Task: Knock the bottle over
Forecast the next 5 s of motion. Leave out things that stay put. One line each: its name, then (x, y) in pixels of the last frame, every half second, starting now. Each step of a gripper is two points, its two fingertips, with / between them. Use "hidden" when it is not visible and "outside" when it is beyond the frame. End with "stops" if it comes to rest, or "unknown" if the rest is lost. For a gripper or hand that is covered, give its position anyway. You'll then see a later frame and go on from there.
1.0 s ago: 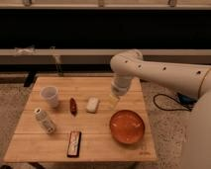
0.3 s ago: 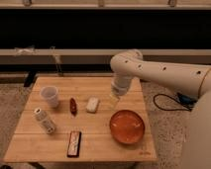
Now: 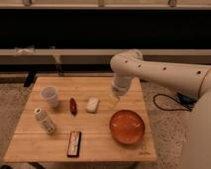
robot's right gripper: (110, 109)/(121, 95) (110, 109)/(121, 95) (110, 109)/(121, 94) (110, 109)/(121, 94) (106, 111)/(116, 95) (85, 121)/(96, 100) (60, 126)/(70, 102) (37, 134)/(47, 107) (31, 130)/(40, 105) (31, 126)/(41, 102) (27, 125)/(37, 102)

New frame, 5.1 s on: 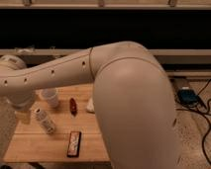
small white bottle: (45, 121) (45, 121) (45, 121) (45, 121) (45, 121) (45, 121) (45, 121) (47, 121) (52, 119) (63, 117) (77, 115)
robot's right gripper: (27, 125)/(37, 101) (27, 124)/(37, 101) (30, 125)/(39, 102) (30, 127)/(38, 104) (26, 129)/(33, 106) (21, 134)/(27, 111) (24, 126)/(26, 116) (30, 120)/(31, 118) (40, 115)/(40, 114) (49, 112)/(50, 110) (54, 110)/(54, 109)

